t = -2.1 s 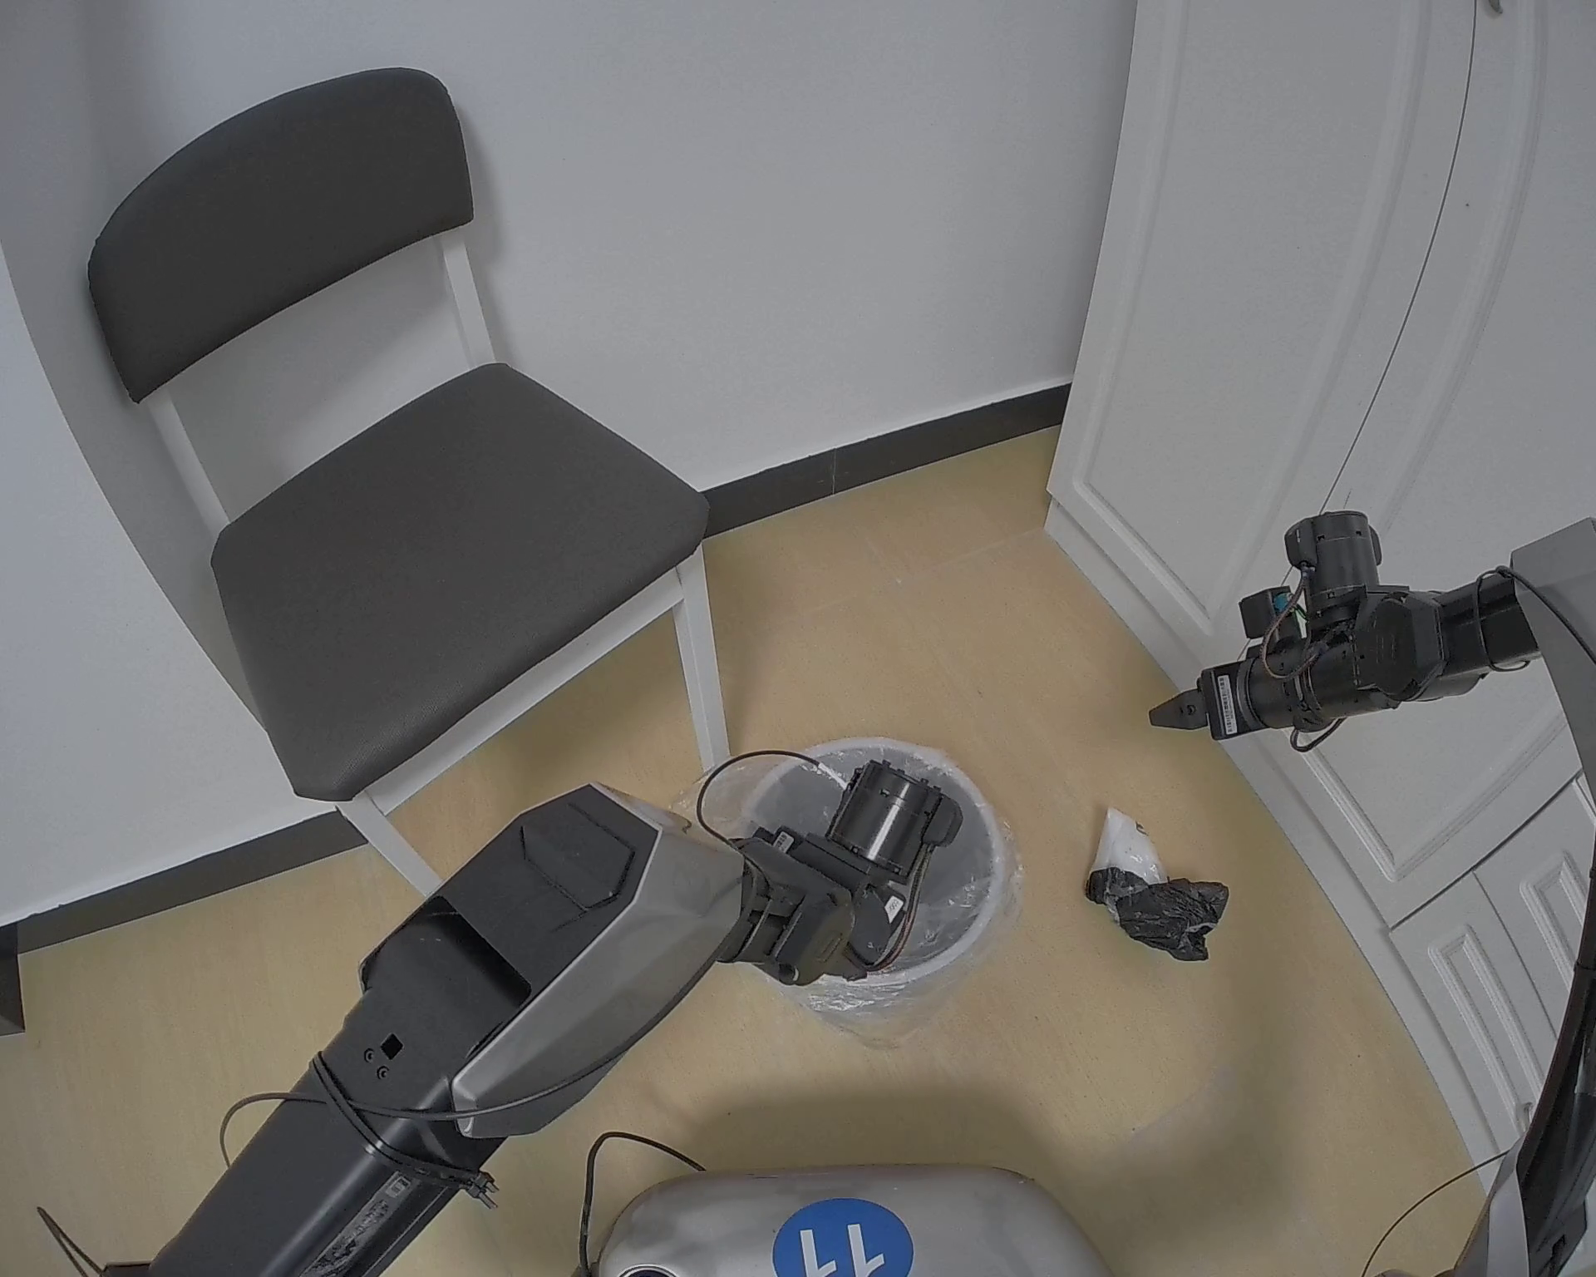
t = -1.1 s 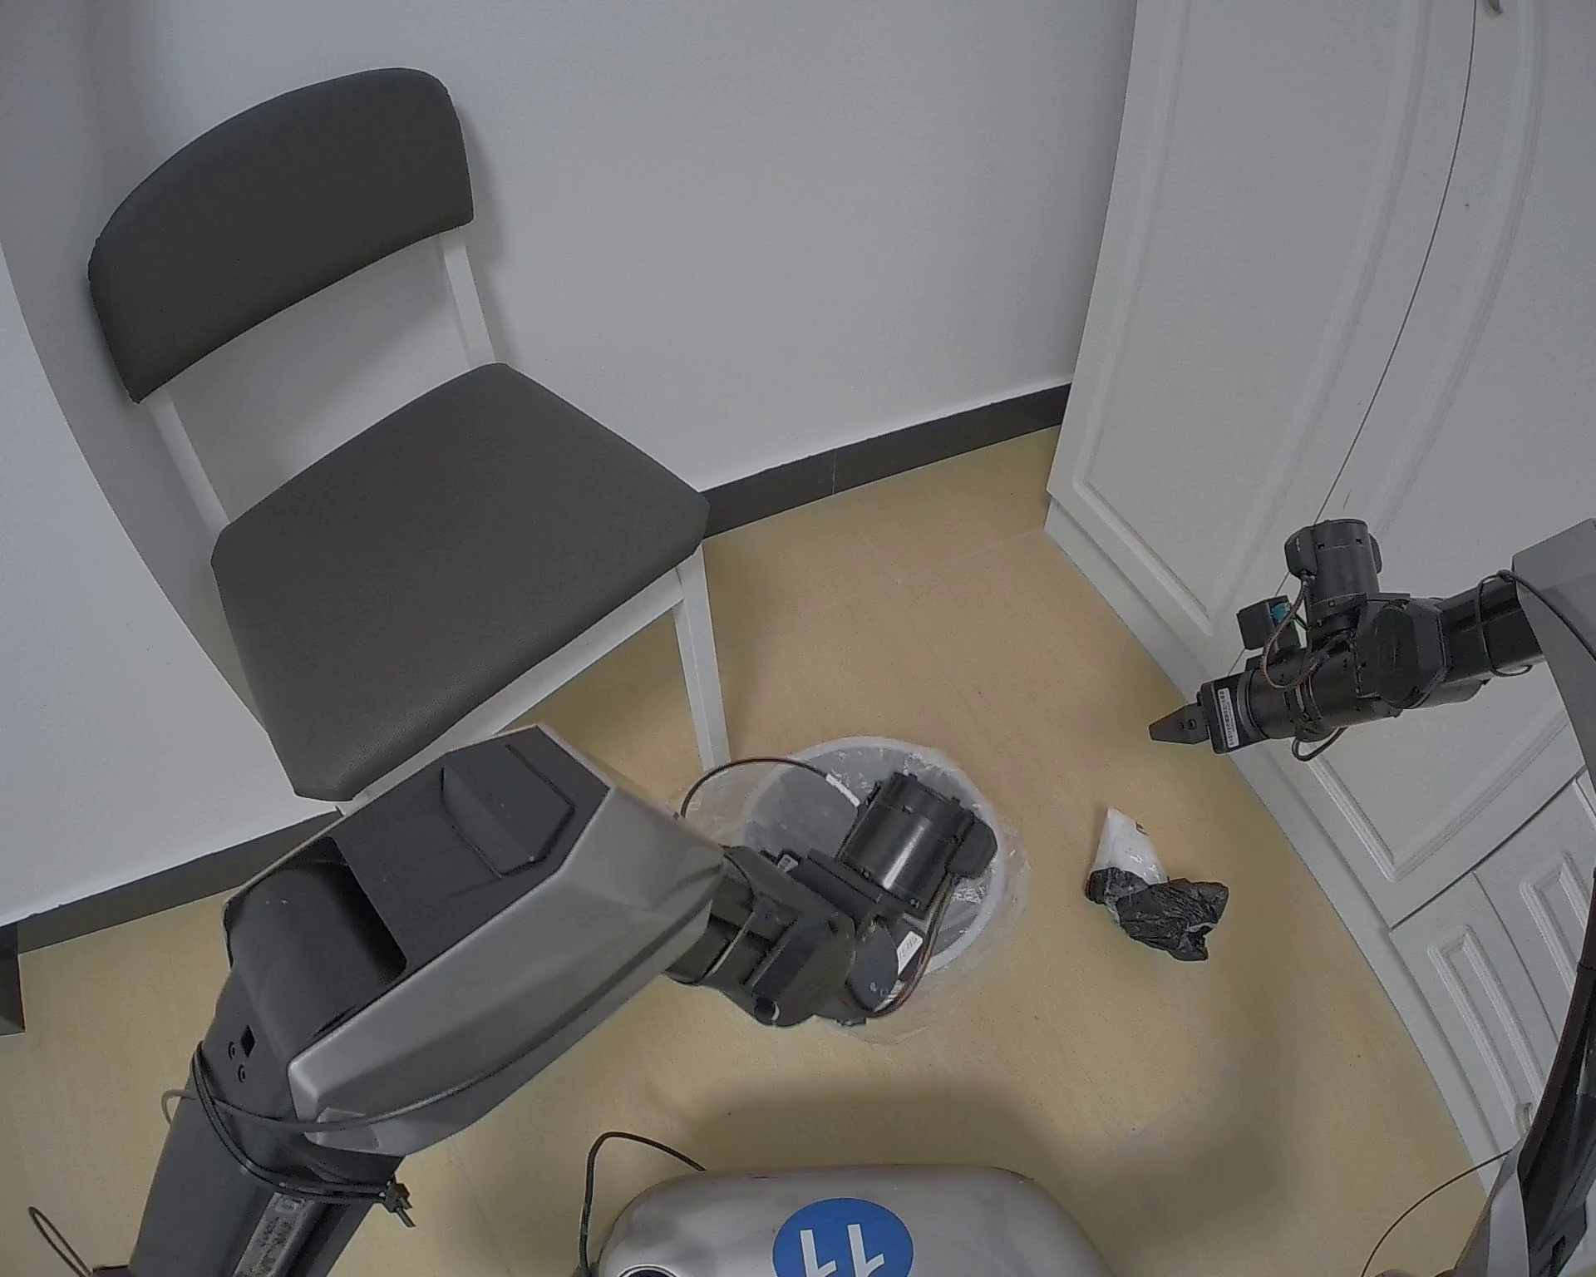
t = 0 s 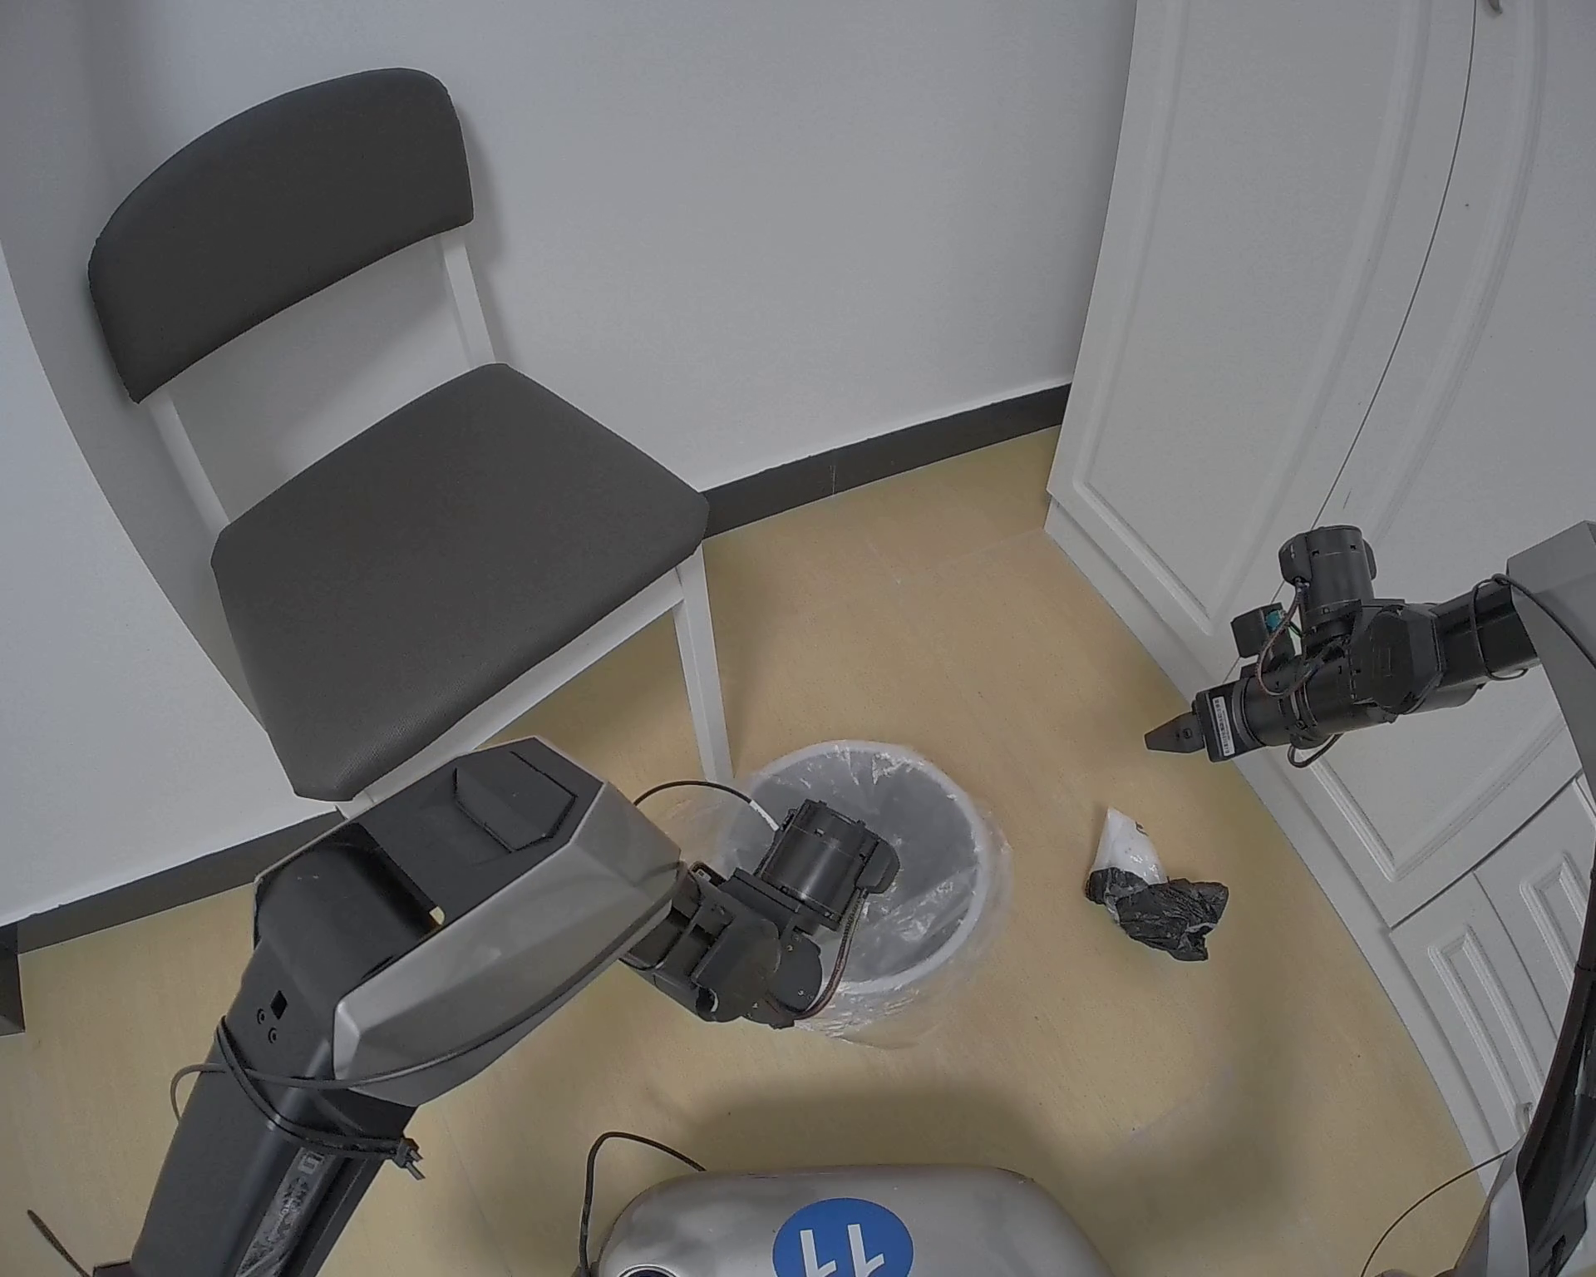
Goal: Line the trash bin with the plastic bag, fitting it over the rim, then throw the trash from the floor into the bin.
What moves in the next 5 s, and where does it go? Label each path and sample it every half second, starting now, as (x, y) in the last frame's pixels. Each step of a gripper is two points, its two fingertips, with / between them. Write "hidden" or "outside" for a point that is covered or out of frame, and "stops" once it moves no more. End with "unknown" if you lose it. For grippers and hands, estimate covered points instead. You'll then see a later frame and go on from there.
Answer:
robot's left gripper: (674, 878)/(767, 945) (703, 846)/(802, 912) (734, 801)/(826, 864) (775, 837)/(865, 900) (804, 889)/(902, 952) (821, 905)/(923, 967) (779, 813)/(881, 868) (787, 855)/(885, 908) (826, 887)/(928, 946) (797, 854)/(902, 909) (767, 874)/(869, 928)

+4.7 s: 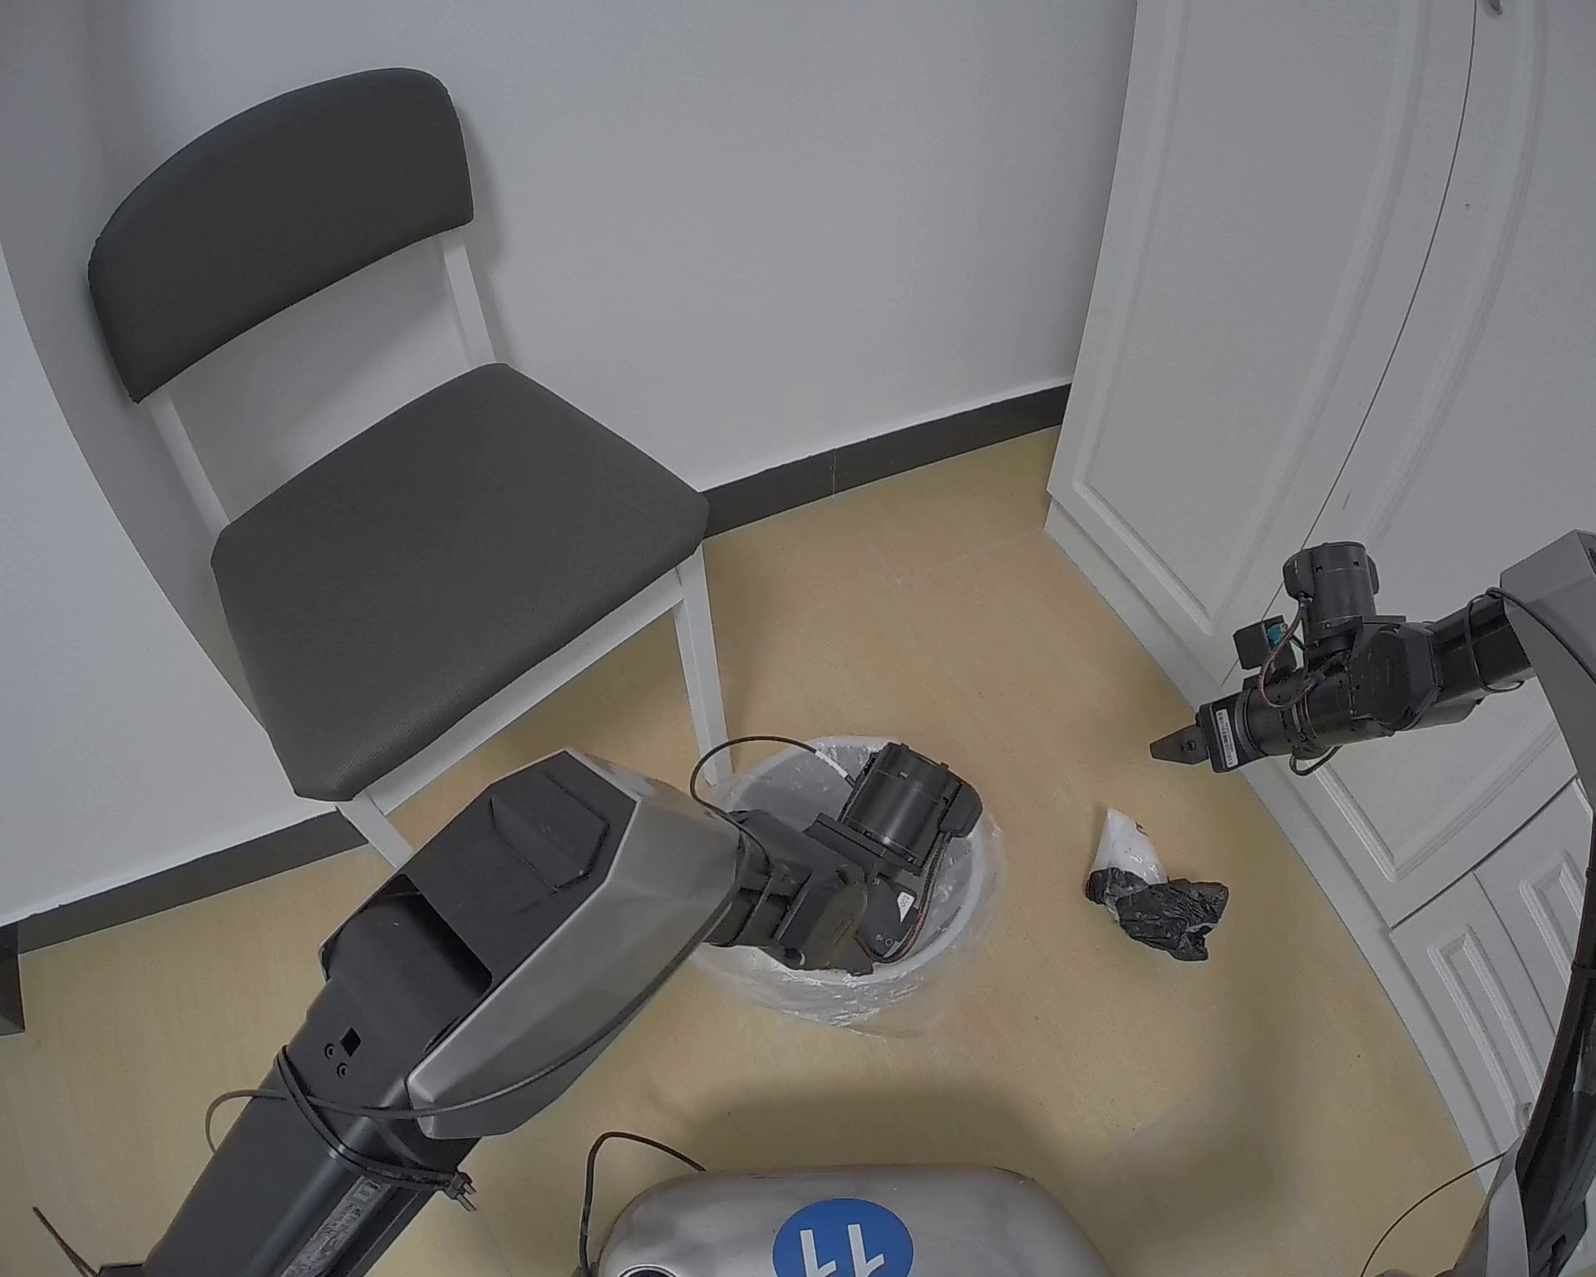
robot's left gripper: (770, 848)/(874, 901) (784, 896)/(884, 954) (799, 921)/(897, 981) (799, 911)/(900, 971) (801, 925)/(900, 985) (825, 915)/(924, 974) (890, 927)/(987, 987) (901, 946)/(997, 1005) (960, 959)/(1060, 1018) (973, 996)/(1073, 1052) (943, 951)/(1051, 999)

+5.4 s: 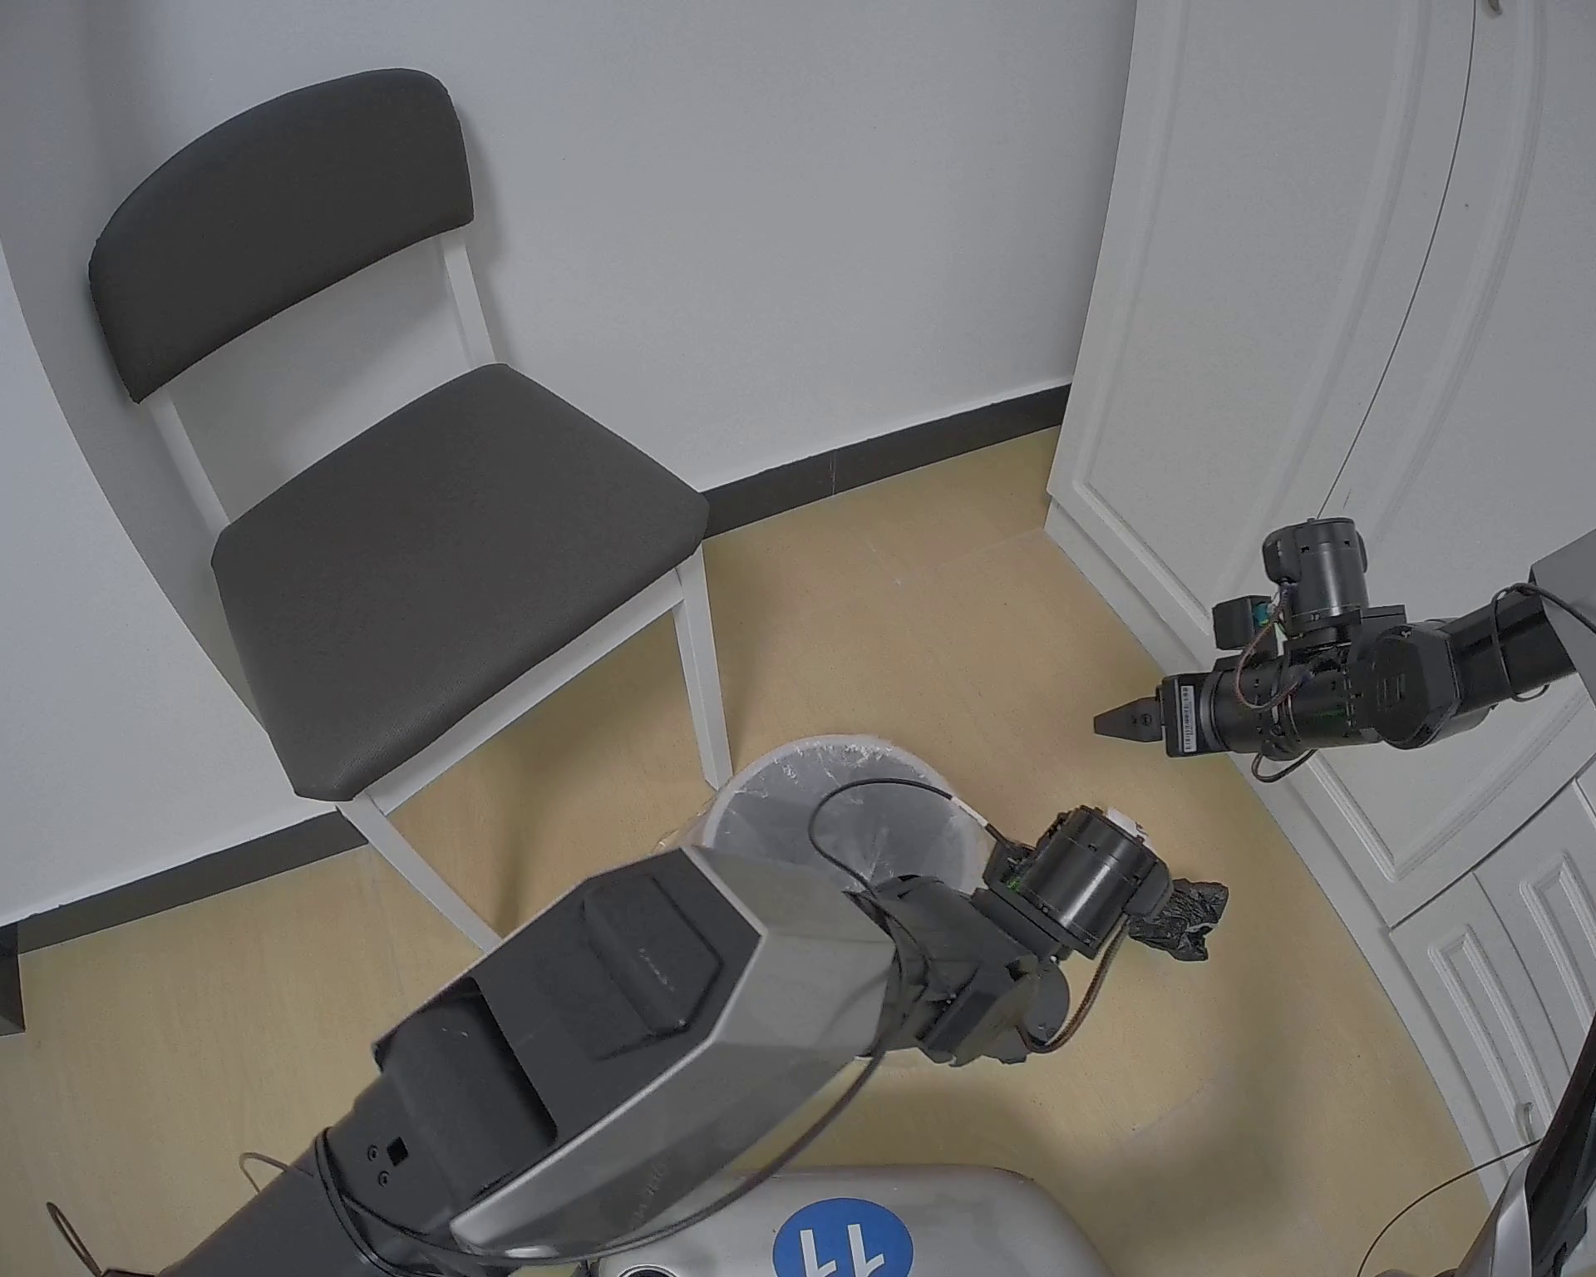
robot's left gripper: (894, 889)/(1013, 930) (696, 866)/(810, 899) (672, 898)/(783, 933) (691, 957)/(805, 999) (699, 979)/(812, 1019) (686, 996)/(801, 1038) (701, 960)/(825, 1000) (724, 929)/(847, 965) (702, 933)/(816, 967) (687, 952)/(802, 983) (674, 945)/(790, 975)
robot's right gripper: (1100, 725)/(1191, 716) (932, 817)/(1037, 814) (967, 951)/(1066, 914) (990, 967)/(1086, 930) (948, 928)/(1050, 904) (965, 950)/(1064, 923) (962, 951)/(1057, 930) (961, 951)/(1058, 939) (972, 962)/(1072, 952) stops

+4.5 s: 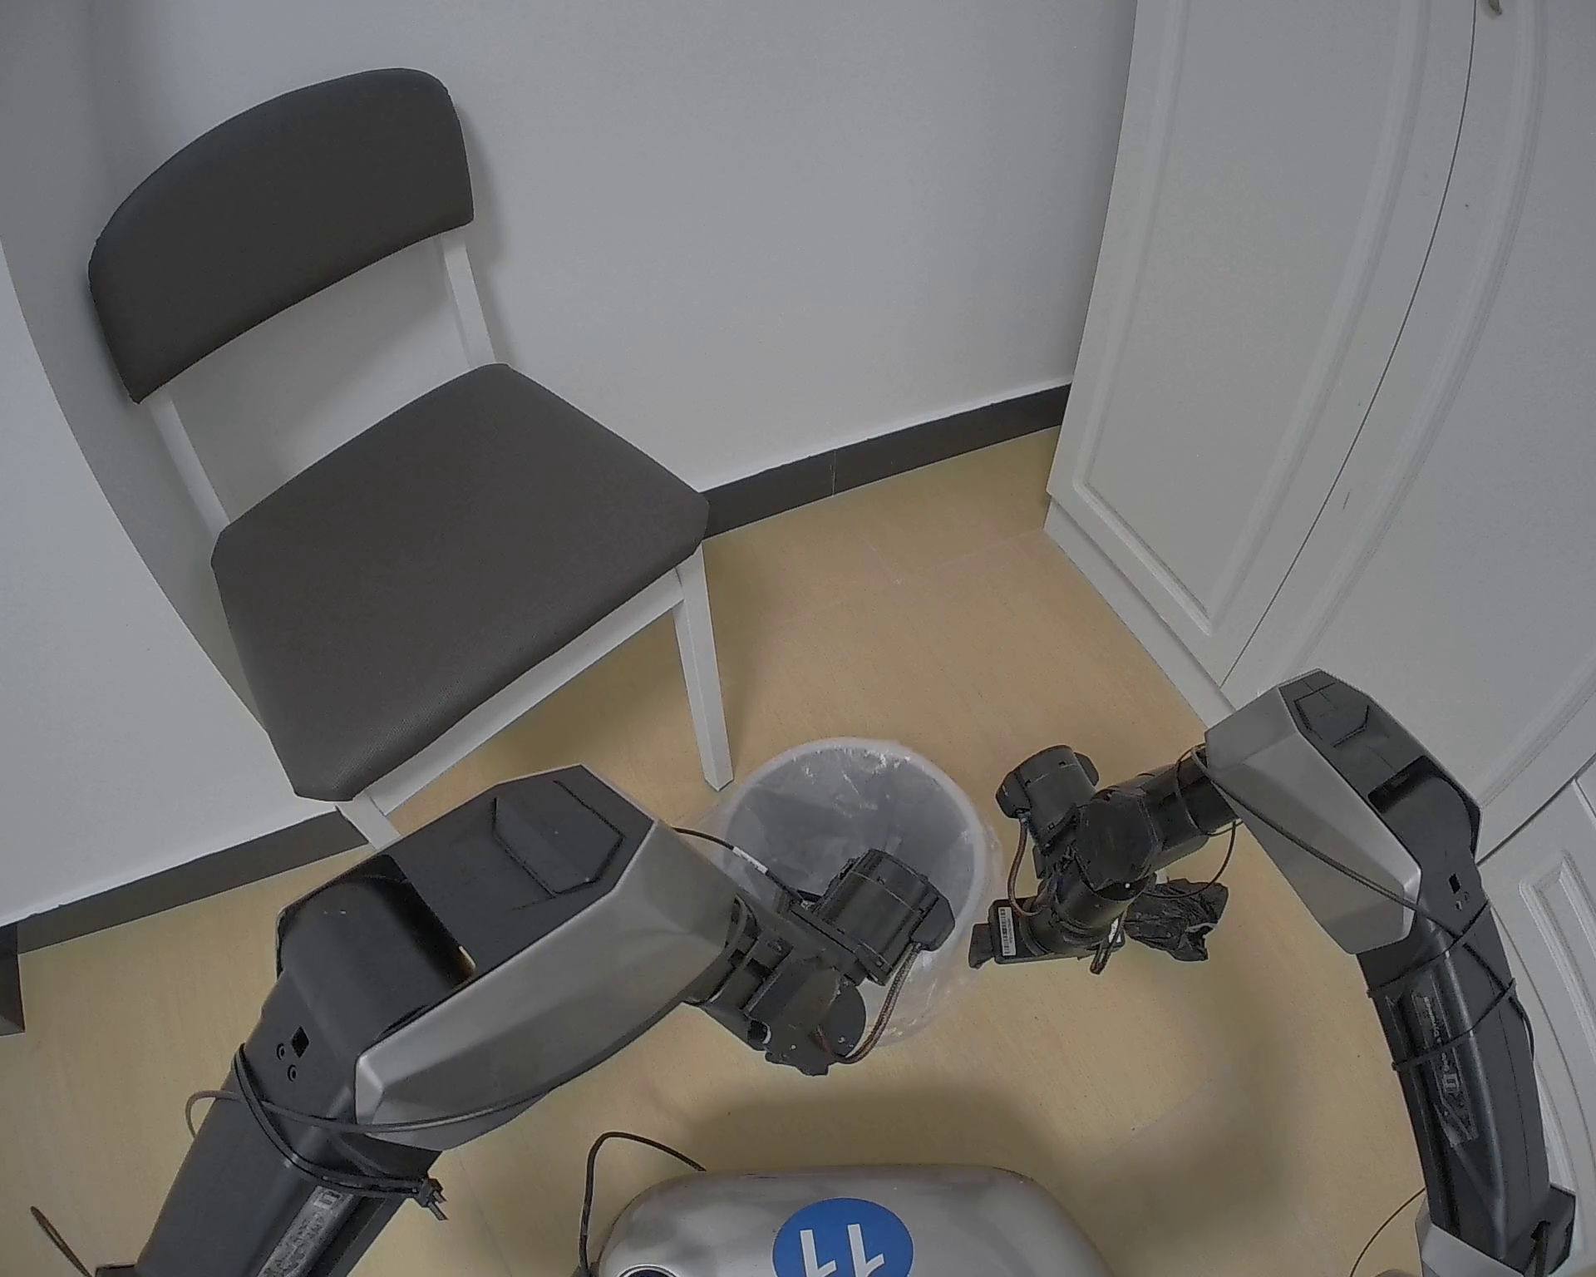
gray trash bin with white rim: (850, 865) (852, 858) (853, 850) (848, 839) (848, 840) (850, 841) (876, 848) (853, 833) stops
robot's left gripper: (687, 952)/(802, 983) (674, 945)/(790, 975) (668, 940)/(782, 964) (605, 902)/(713, 923) (611, 931)/(718, 956) (641, 947)/(753, 969) (663, 958)/(776, 976) stops
robot's right gripper: (978, 962)/(1077, 952) (980, 957)/(1079, 948) (990, 939)/(1088, 933) (1011, 917)/(1107, 915) (1012, 905)/(1109, 906) (915, 836)/(1018, 858) (881, 879)/(987, 898) (900, 872)/(1009, 886) (897, 865)/(1005, 880) (921, 894)/(1031, 897) (946, 941)/(1056, 926)

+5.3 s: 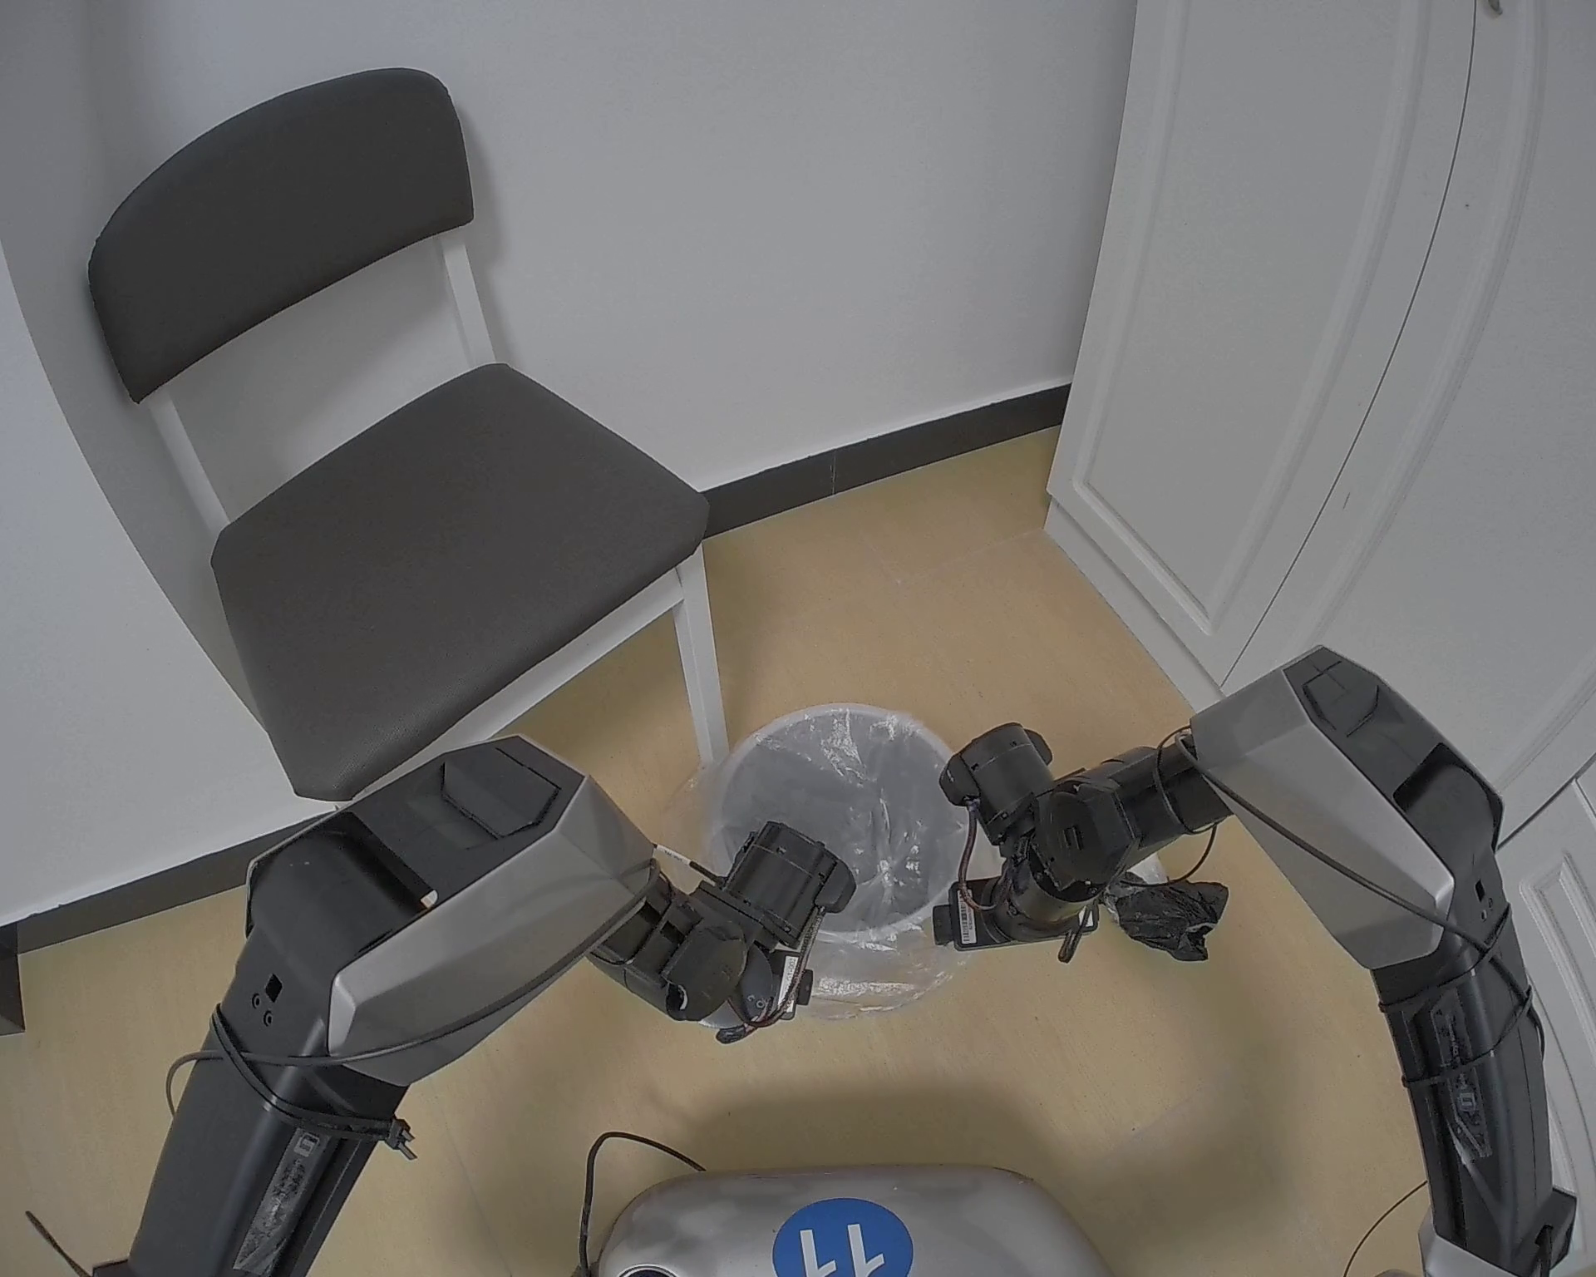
clear plastic bag: (830, 858) (825, 850) (828, 853) (833, 853) (834, 853) (826, 853) (818, 853) (818, 853) (818, 849) (818, 832) (818, 814)
gray trash bin with white rim: (843, 828) (843, 828) (843, 828) (843, 828) (843, 828) (842, 825) (838, 823) (838, 823) (838, 820) (836, 803) (834, 786)
robot's left gripper: (666, 962)/(780, 981) (662, 970)/(776, 987) (637, 972)/(751, 990) (608, 968)/(730, 987) (586, 936)/(719, 946) (539, 900)/(680, 900) (455, 880)/(603, 879) (345, 843)/(498, 866) (281, 821)/(436, 858) (268, 793)/(419, 837) (266, 816)/(407, 883)
robot's right gripper: (947, 938)/(1055, 924) (952, 938)/(1057, 929) (967, 926)/(1076, 911) (979, 901)/(1093, 885) (1012, 878)/(1117, 867) (978, 857)/(1074, 872) (996, 899)/(1092, 913) (1064, 861)/(1171, 880) (1200, 805)/(1303, 815) (1206, 820)/(1302, 835) (1195, 829)/(1290, 846)

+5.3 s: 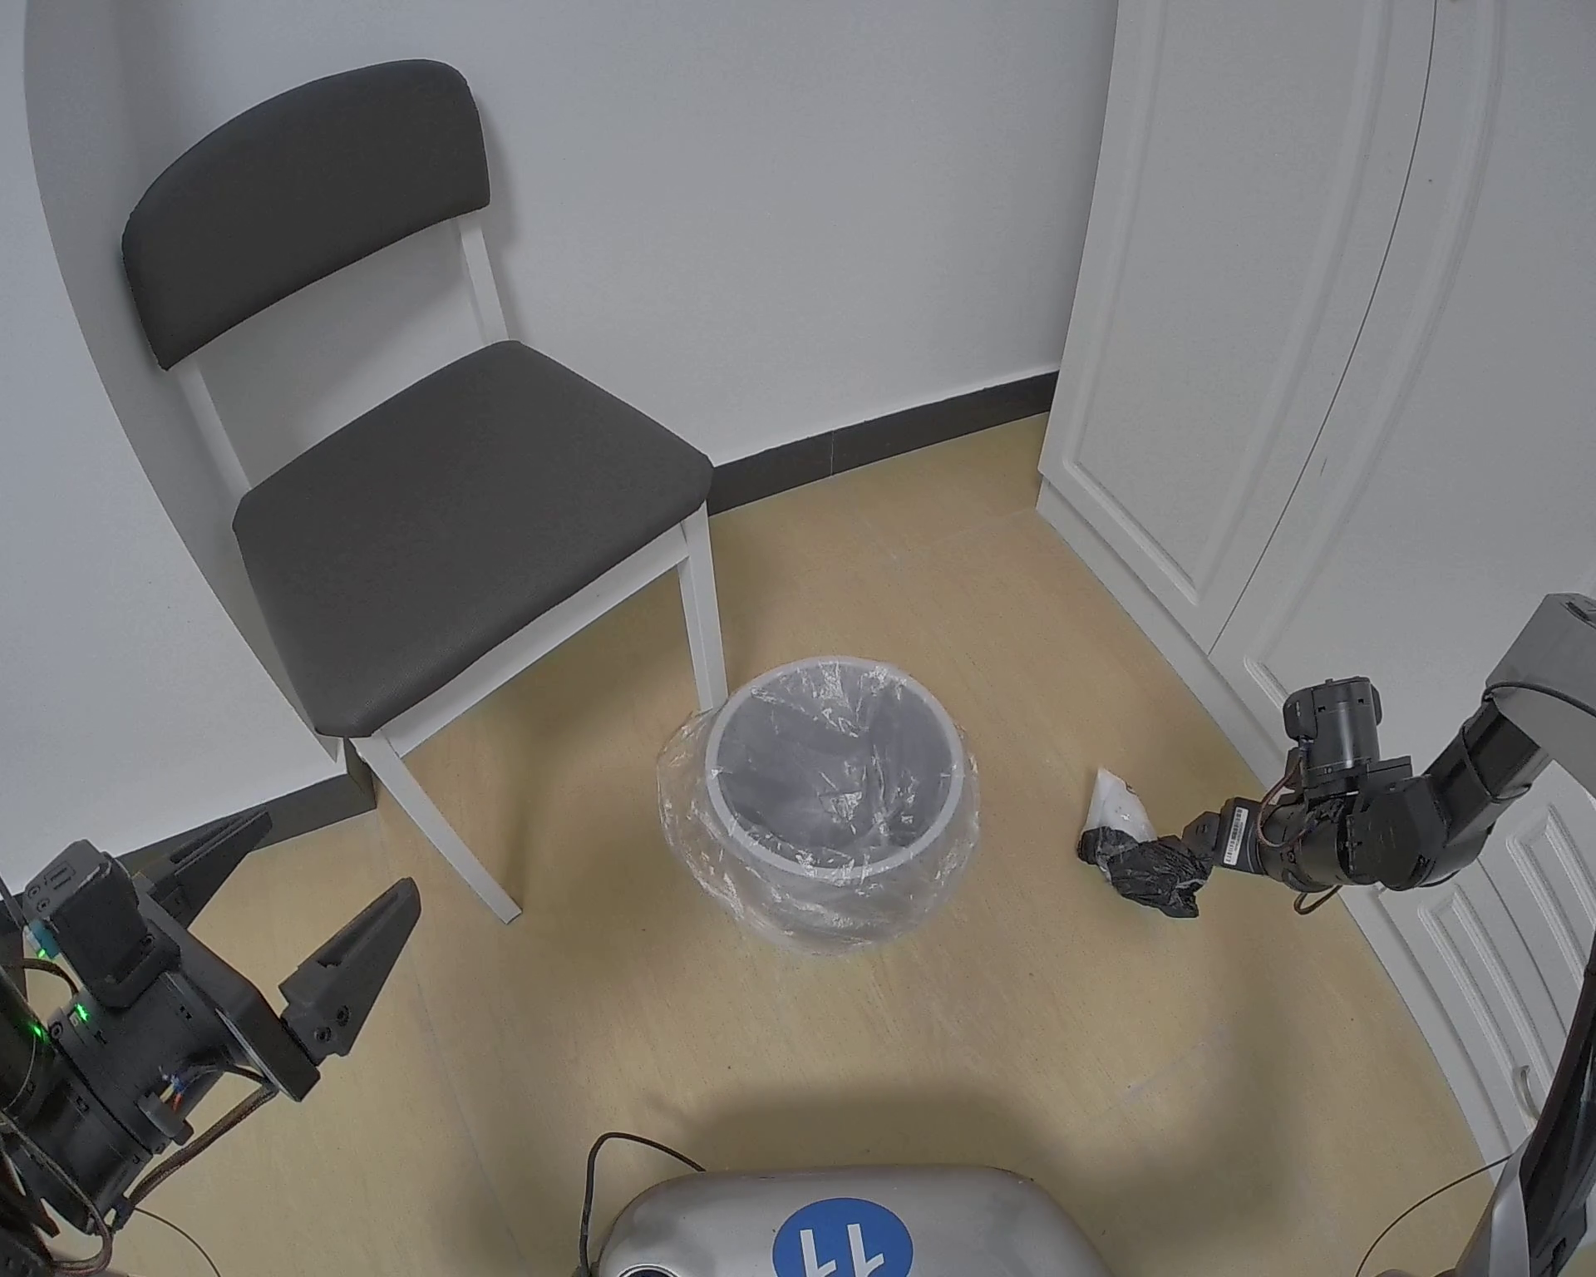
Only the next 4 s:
clear plastic bag: (818, 803) (816, 803) (784, 806) (762, 814) (761, 839) (761, 853) stops
gray trash bin with white rim: (833, 776) (831, 776) (796, 779) (772, 787) (769, 813) (768, 828) stops
robot's left gripper: (265, 820)/(406, 887) (292, 834)/(431, 910) (293, 837)/(432, 902) (301, 846)/(440, 918) (309, 856)/(443, 923) (314, 870)/(448, 939) (331, 891)/(467, 966) (341, 905)/(477, 982) (347, 914)/(484, 995)
robot's right gripper: (1191, 835)/(1284, 855) (1189, 832)/(1264, 870) (1187, 847)/(1259, 886) (1155, 839)/(1230, 873) (1114, 836)/(1193, 856) (1109, 856)/(1187, 860) (1081, 896)/(1159, 892) (1093, 923)/(1171, 911) (1093, 930)/(1170, 918)

